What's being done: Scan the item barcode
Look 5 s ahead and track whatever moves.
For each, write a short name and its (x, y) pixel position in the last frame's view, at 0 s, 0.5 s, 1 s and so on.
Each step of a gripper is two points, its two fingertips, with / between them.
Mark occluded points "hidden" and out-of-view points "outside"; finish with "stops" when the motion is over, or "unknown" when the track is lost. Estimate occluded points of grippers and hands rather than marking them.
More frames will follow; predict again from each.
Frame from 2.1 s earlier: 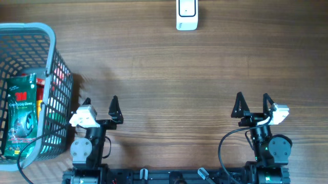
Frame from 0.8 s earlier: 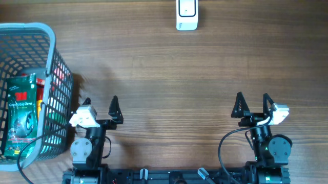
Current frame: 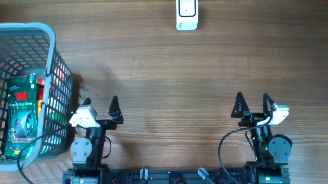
robot's left gripper: (90, 98)/(115, 97) (90, 98)/(115, 97) (87, 98)/(113, 97) (80, 95)/(108, 92) (63, 75)/(96, 67) (45, 73)/(75, 56) outside/(1, 57) (6, 92)/(19, 63) (15, 98)/(26, 72) (9, 108)/(18, 81) (16, 101)/(31, 77)

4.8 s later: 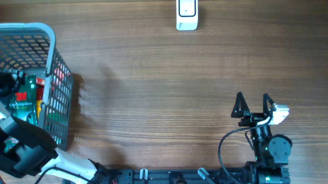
green 3M gloves packet: (21, 116) (21, 116) (21, 116) (21, 116) (17, 113) (11, 98) (10, 77) (47, 53) (96, 64) (133, 84) (145, 86)
robot's left gripper: (15, 110)/(25, 84) (26, 97)/(44, 77) (18, 102)/(34, 87) (27, 97)/(32, 93) (13, 87)/(13, 87) outside outside (35, 43)/(35, 43) (97, 52)/(97, 52) (139, 58)/(139, 58) (161, 72)/(161, 72)

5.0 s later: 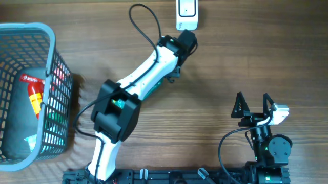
red sauce bottle with green nozzle: (37, 101) (37, 101) (37, 101) (37, 101) (37, 101) (37, 101) (37, 101) (37, 101) (39, 100) (51, 88) (71, 69)
robot's left gripper: (161, 72)/(161, 72) (173, 76)/(177, 77) (162, 76)/(185, 79) (151, 68)/(176, 70) (107, 44)/(138, 36) outside/(12, 37) (16, 98)/(35, 77) (27, 101)/(48, 85) (36, 102)/(46, 95) (8, 84)/(21, 73) outside

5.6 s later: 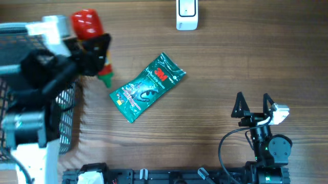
red sauce bottle with green nozzle: (94, 46) (143, 63) (156, 75) (156, 79) (158, 84) (181, 90) (182, 94) stops
robot's left gripper: (97, 37)/(111, 37) (139, 57)/(154, 57) (151, 72)/(165, 73) (152, 74)/(166, 75) (155, 82)/(168, 82) (176, 86)/(189, 86) (171, 90)/(194, 89) (150, 55)/(179, 55) (68, 34)/(101, 22) (13, 77)/(27, 48) (32, 87)/(42, 69)

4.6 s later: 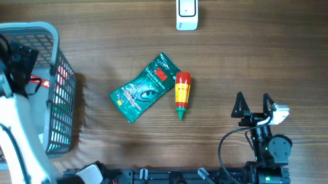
red Nescafe stick sachet: (41, 82) (41, 82) hidden hidden (33, 68) (100, 58) (126, 65) (142, 76) (158, 87) (167, 97) (167, 97)
robot's left gripper: (15, 83)/(26, 54) (37, 88)/(47, 71) (43, 86)/(50, 78) (48, 88)/(48, 87) (18, 62)/(18, 62) (105, 55)/(105, 55) (145, 72)/(145, 72) (149, 85)/(149, 85) (156, 92)/(158, 92) (159, 95)/(178, 96) (86, 30)/(119, 19)

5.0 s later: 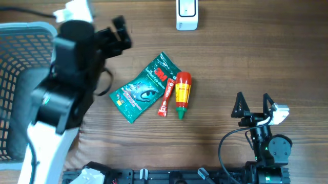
small mint-green packet: hidden (42, 141) hidden hidden hidden (28, 104) (54, 70) (106, 72) (158, 75) (164, 81) (167, 84)
grey plastic basket: (34, 95) (34, 95) (34, 95) (34, 95) (34, 95) (35, 95) (39, 95) (40, 95) stops
small jar with green lid: hidden (59, 118) (59, 118) (59, 118) (57, 115) (50, 102) (50, 106) (56, 104) (61, 102) stops
robot's left gripper: (86, 30)/(119, 19) outside/(5, 59) (34, 128)/(34, 105) (52, 138)/(51, 122) (51, 135)/(51, 135) (8, 105)/(8, 105) (74, 62)/(74, 62) (120, 62)/(120, 61) (155, 74)/(156, 74) (155, 85)/(179, 81) (110, 51)/(139, 40)

